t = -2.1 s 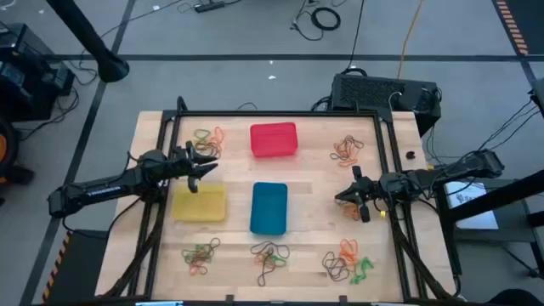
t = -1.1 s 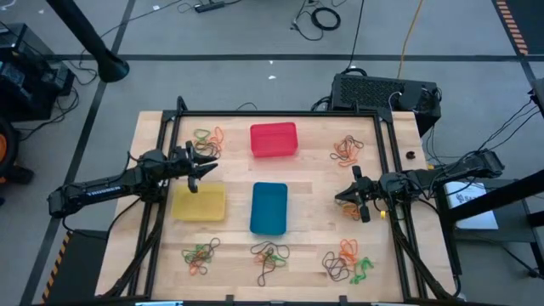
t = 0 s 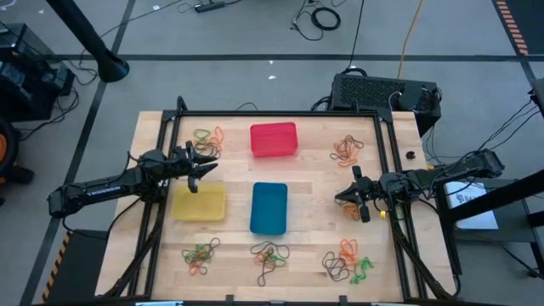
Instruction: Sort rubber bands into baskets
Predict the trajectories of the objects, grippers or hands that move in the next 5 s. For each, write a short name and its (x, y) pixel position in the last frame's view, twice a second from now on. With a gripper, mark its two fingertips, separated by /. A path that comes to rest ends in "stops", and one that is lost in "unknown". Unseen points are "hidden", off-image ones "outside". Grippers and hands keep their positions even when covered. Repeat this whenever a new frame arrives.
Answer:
robot's left gripper: (218, 160)/(219, 165) (218, 160)/(219, 165) (218, 160)/(219, 165) (218, 160)/(219, 165) (218, 160)/(219, 165) (218, 159)/(218, 164) (216, 154)/(216, 158) (223, 187)/(221, 193) (228, 228)/(226, 235) (234, 233)/(232, 240) (235, 225)/(236, 232)
robot's right gripper: (335, 197)/(335, 197) (335, 197)/(335, 197) (335, 197)/(335, 197) (335, 197)/(335, 197) (334, 192)/(334, 192) (337, 168)/(337, 168) (325, 173)/(325, 173) (288, 204)/(288, 204) (288, 234)/(288, 234) (285, 232)/(285, 232) (277, 228)/(277, 228)

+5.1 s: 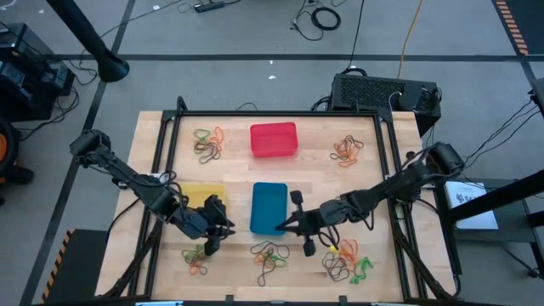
black rubber band: (200, 262) (200, 262) hidden hidden hidden hidden hidden hidden (203, 206) (198, 203) (204, 205)
robot's left gripper: (234, 227)/(235, 234) (226, 238)/(227, 245) (218, 247)/(219, 253) (212, 252)/(212, 258) (211, 251)/(212, 257) (211, 253)/(211, 255) (216, 245)/(216, 246) (218, 230)/(218, 230) (207, 204)/(207, 205) (202, 199)/(202, 199) (202, 192)/(203, 198)
robot's right gripper: (274, 228)/(274, 228) (272, 231)/(272, 231) (272, 231)/(272, 231) (272, 231)/(272, 231) (272, 231)/(272, 231) (272, 231)/(272, 231) (272, 231)/(272, 231) (273, 231)/(273, 231) (274, 232)/(274, 232) (278, 227)/(278, 227) (287, 219)/(287, 219)

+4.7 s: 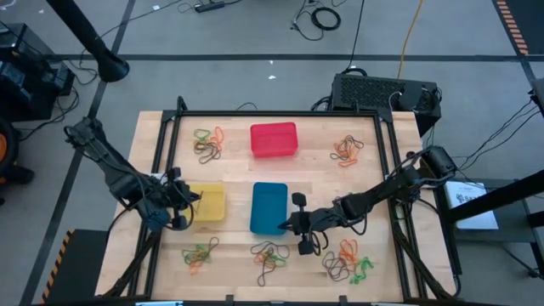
black rubber band: (197, 202) (208, 207) stops
black rubber band: hidden (348, 206) hidden hidden hidden hidden (348, 206) (348, 206) (348, 206) (346, 205) (332, 191)
robot's left gripper: (201, 196)/(201, 198) (208, 190)/(209, 196) (233, 170)/(234, 176) (263, 176)/(262, 182) (286, 185)/(284, 191) (323, 194)/(322, 200) (340, 204)/(337, 209) (341, 202)/(338, 207) (339, 199)/(336, 203) (334, 201)/(333, 202) (336, 194)/(336, 194)
robot's right gripper: (279, 227)/(279, 227) (294, 220)/(294, 220) (304, 219)/(304, 219) (327, 210)/(327, 210) (339, 200)/(339, 200) (347, 185)/(347, 185) (349, 191)/(349, 191) (349, 192)/(349, 192) (347, 194)/(347, 194) (347, 194)/(347, 194) (346, 183)/(346, 183)

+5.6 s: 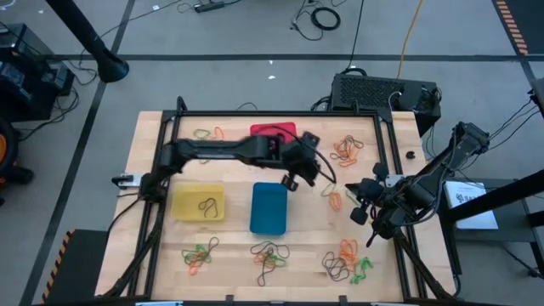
black rubber band: (315, 174) hidden (223, 184) (217, 192) (209, 206) stops
robot's left gripper: (314, 161)/(314, 161) (267, 142)/(267, 142) (224, 163)/(224, 163) (201, 185)/(201, 186) (196, 200)/(196, 200) (205, 196)/(205, 196) (207, 193)/(209, 200) (215, 156)/(218, 164) (215, 152)/(218, 157) (213, 151)/(216, 157) (212, 155)/(214, 161)
robot's right gripper: (346, 185)/(346, 185) (345, 179)/(345, 179) (338, 177)/(338, 177) (333, 168)/(333, 168) (322, 171)/(322, 171) (298, 174)/(298, 174) (296, 171)/(296, 171) (296, 171)/(296, 171) (296, 174)/(296, 174) stops

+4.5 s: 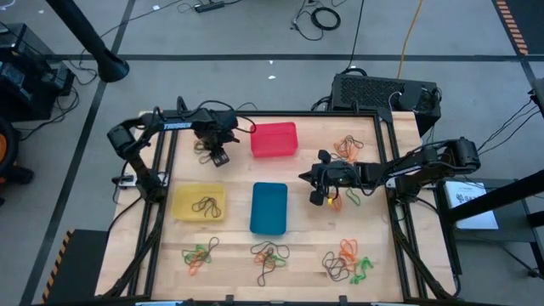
black rubber band: (208, 153) (208, 153) (208, 151) (207, 148) (207, 161) (205, 178) (199, 198) (199, 206) (202, 206) stops
robot's left gripper: (213, 151)/(216, 157) (212, 155)/(214, 161) (215, 152)/(215, 152) (215, 153)/(215, 153) (213, 154)/(213, 154) (206, 180)/(206, 180) (197, 199)/(197, 199) (200, 192)/(201, 194) (214, 190)/(215, 194) (260, 160)/(261, 164) (310, 163)/(311, 167)
robot's right gripper: (299, 176)/(299, 176) (300, 176)/(300, 176) (299, 176)/(299, 176) (299, 176)/(299, 176) (294, 177)/(294, 177) (292, 173)/(292, 173) (290, 171)/(290, 171) (292, 173)/(292, 173) (296, 175)/(296, 175) (309, 170)/(309, 170) (320, 167)/(320, 167)

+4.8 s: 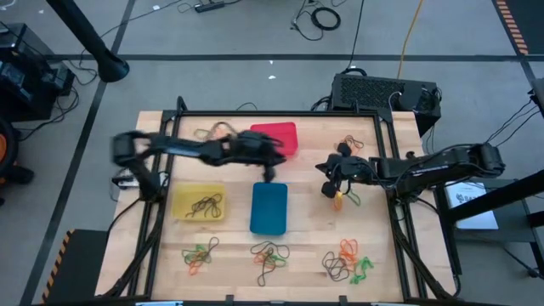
robot's left gripper: (288, 158)/(289, 161) (331, 162)/(331, 165) (336, 155)/(336, 158) (334, 157)/(334, 160) (333, 158)/(333, 158) (325, 163)/(325, 163) (329, 161)/(329, 164) (335, 152)/(336, 162) (333, 153)/(335, 163) (333, 162)/(333, 163) (330, 161)/(330, 161)
robot's right gripper: (316, 167)/(316, 167) (336, 162)/(336, 162) (344, 163)/(344, 163) (340, 163)/(340, 163) (339, 163)/(339, 163) (342, 165)/(342, 165) (342, 167)/(342, 167) (342, 167)/(342, 167) (339, 166)/(339, 166) (336, 169)/(336, 169) (336, 176)/(336, 176)

